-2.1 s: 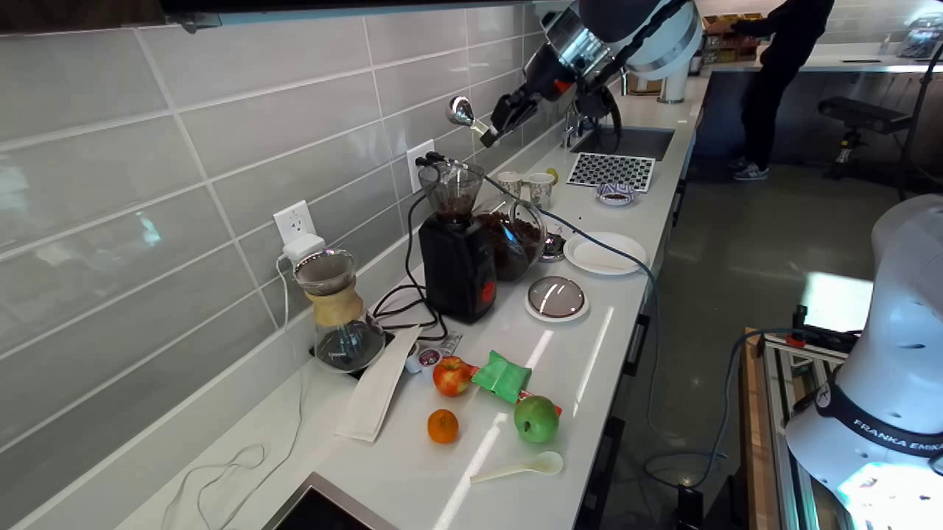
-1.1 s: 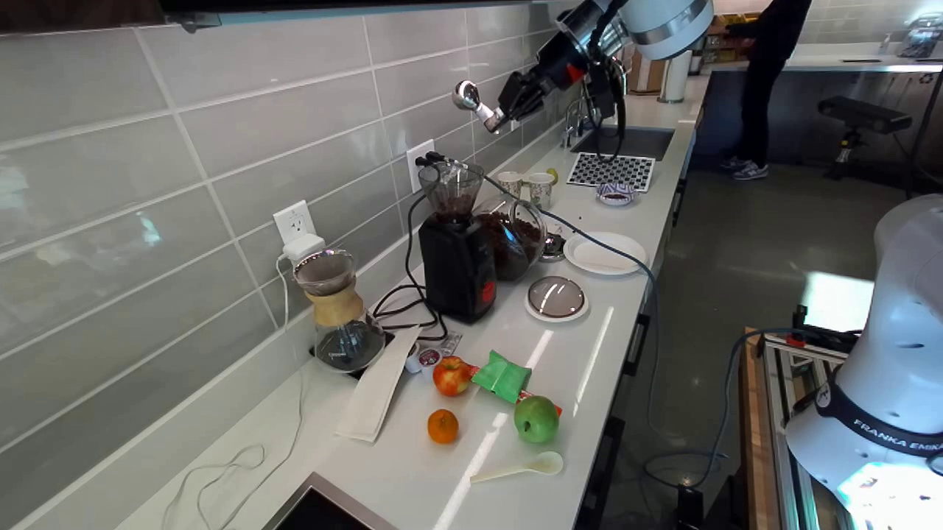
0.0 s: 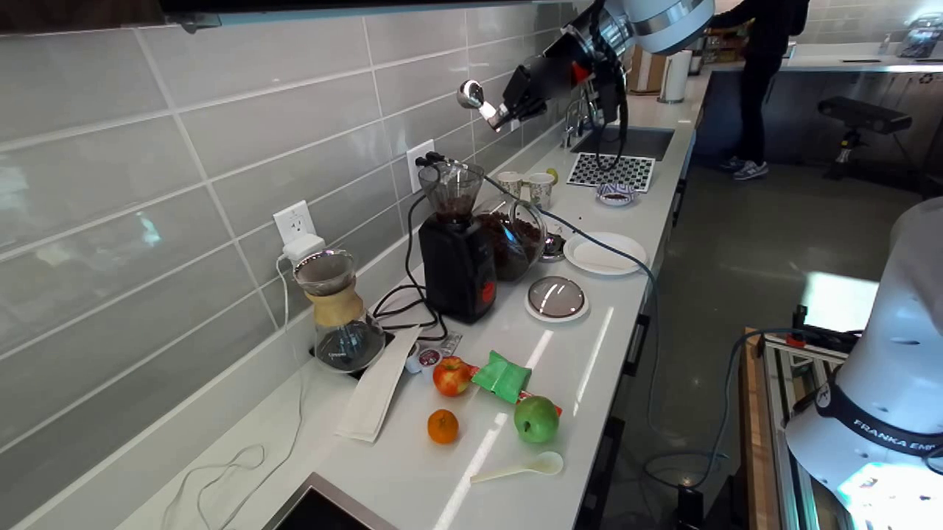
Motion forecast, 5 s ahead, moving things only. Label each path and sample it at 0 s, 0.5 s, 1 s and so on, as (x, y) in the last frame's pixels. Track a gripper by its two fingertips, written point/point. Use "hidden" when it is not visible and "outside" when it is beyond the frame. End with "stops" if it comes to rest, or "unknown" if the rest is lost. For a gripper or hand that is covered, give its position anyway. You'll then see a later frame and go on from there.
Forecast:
metal coffee scoop: (479, 103) (478, 136) (494, 159) (522, 161) (547, 164) (566, 169) (585, 175) (606, 181) (610, 189) (595, 197) (572, 205)
gripper: (492, 128)/(491, 127) (495, 160)/(494, 160) (512, 177)/(511, 178) (539, 170)/(538, 171) (584, 177)/(584, 179) (617, 180)/(616, 182) (615, 180)/(615, 181) (632, 179)/(632, 181) (643, 182)/(643, 184) (614, 189)/(615, 190) (591, 197)/(592, 199)

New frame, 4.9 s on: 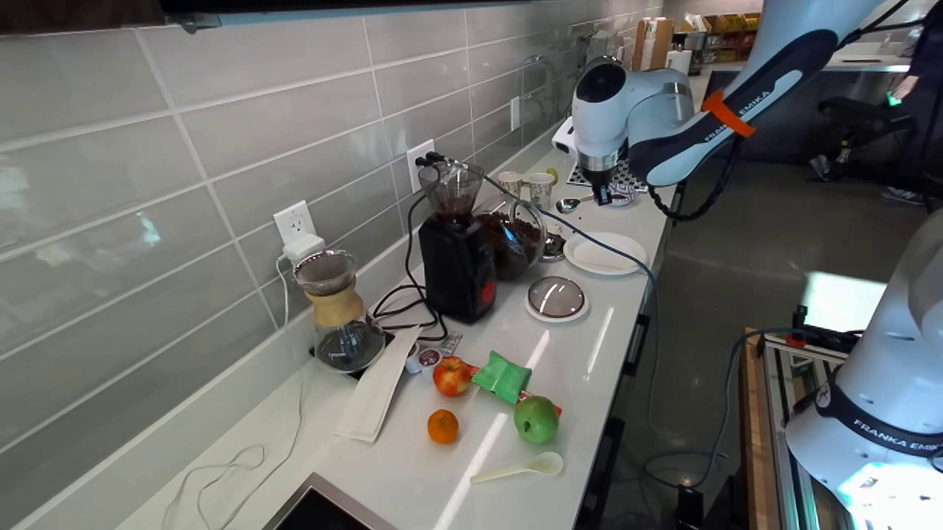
metal coffee scoop: (578, 203) (557, 210) (545, 214) (542, 220) (538, 231) (533, 236) stops
gripper: (597, 196)/(598, 197) (575, 199)/(576, 200) (561, 205)/(561, 206) (561, 211)/(562, 212) (558, 220)/(558, 221) (553, 225)/(554, 226) (548, 227)/(552, 234) (540, 221)/(552, 245) (543, 217)/(556, 248) (551, 194)/(561, 229) (557, 168)/(559, 206)

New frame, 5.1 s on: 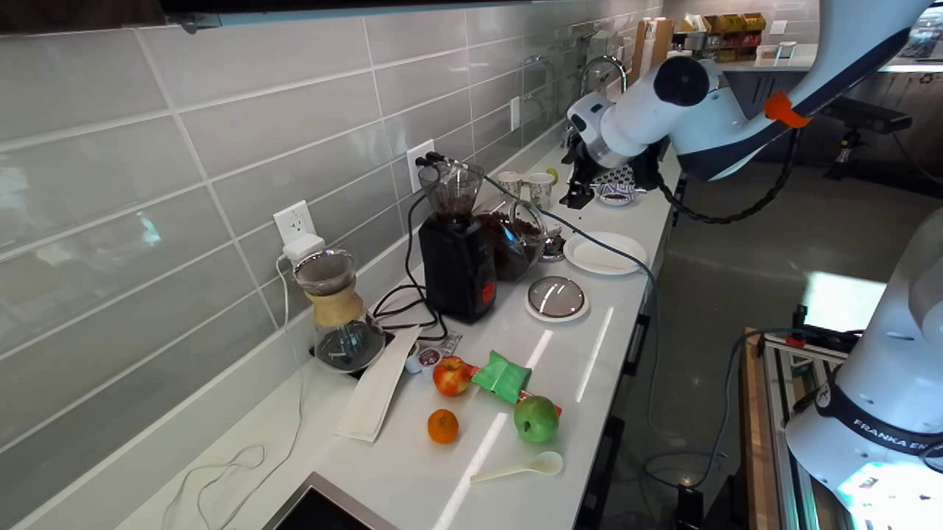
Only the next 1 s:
gripper: (563, 163)/(562, 201) (578, 160)/(572, 193) (586, 196)/(576, 222)

